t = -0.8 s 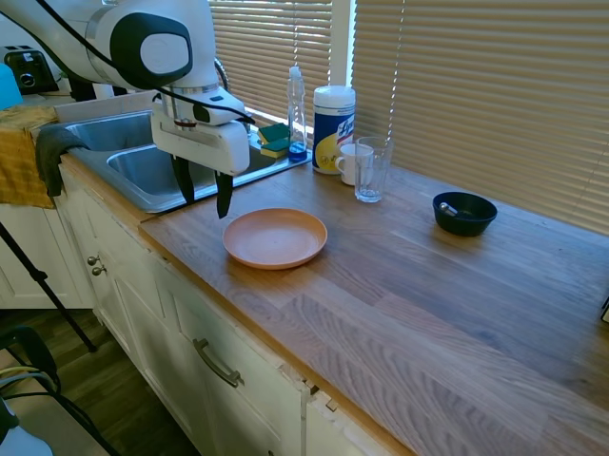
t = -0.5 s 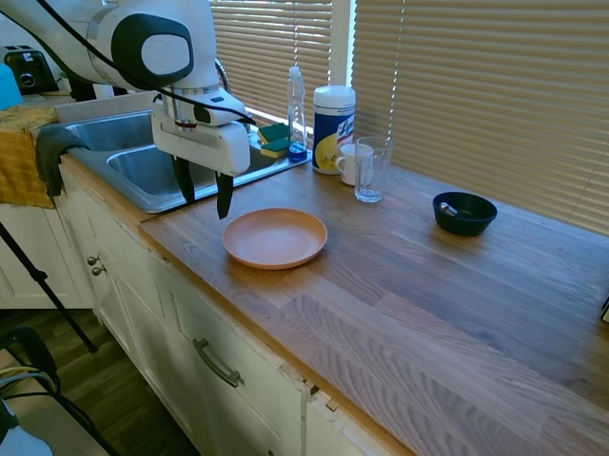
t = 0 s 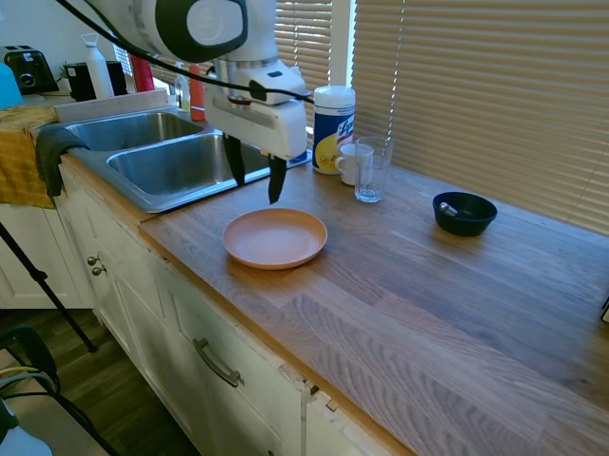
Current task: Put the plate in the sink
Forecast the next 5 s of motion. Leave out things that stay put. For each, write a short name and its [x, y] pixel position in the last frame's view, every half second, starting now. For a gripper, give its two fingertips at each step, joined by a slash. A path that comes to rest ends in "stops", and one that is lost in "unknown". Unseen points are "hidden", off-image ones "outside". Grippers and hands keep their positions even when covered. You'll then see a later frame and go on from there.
orange plate: [275, 238] [275, 238] [275, 238] [269, 235] [262, 232] [255, 230] [250, 214] [231, 178] [199, 150] [183, 159] [182, 189]
gripper: [275, 198]/[244, 182] [323, 235]/[291, 213] [323, 252]/[289, 227] [312, 250]/[279, 226] [304, 250]/[283, 234] [295, 248]/[289, 243] [286, 233]/[286, 232] [272, 193]/[272, 193] [221, 150]/[221, 150] [205, 138]/[205, 138] [200, 168]/[200, 168]

